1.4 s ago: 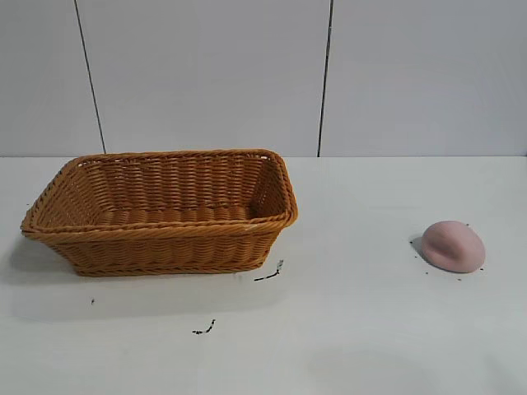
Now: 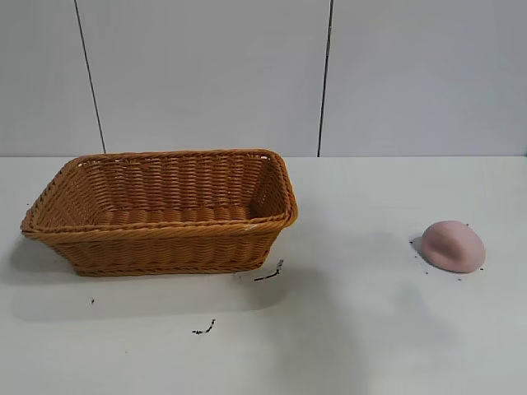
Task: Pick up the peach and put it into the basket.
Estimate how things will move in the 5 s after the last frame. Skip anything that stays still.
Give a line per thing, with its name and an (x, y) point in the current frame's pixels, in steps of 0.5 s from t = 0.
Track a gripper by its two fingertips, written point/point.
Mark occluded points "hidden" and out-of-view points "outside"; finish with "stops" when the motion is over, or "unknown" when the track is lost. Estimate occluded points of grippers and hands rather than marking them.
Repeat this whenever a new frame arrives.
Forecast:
pink peach: (453, 246) (453, 246) (453, 246) (454, 244) (459, 234) (436, 157) (375, 53) (217, 136) (196, 185) (187, 200) (178, 211)
black robot gripper: outside (482, 117)/(523, 118) (423, 224)/(501, 226) (419, 242)/(486, 241) (445, 235)/(474, 228) (430, 160)/(447, 148) (367, 56)/(388, 45) (212, 141)/(225, 130) (178, 191)/(213, 181) (255, 146)/(308, 142) (362, 104)/(430, 106)

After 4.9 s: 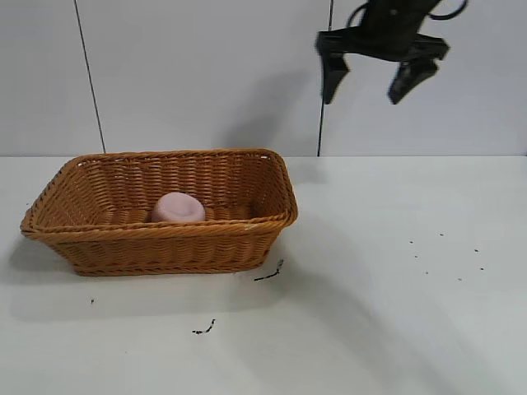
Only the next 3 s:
black robot gripper: (327, 103)/(394, 103) (426, 100)/(500, 105) (431, 69)/(506, 77) (523, 52)/(525, 58) outside outside outside

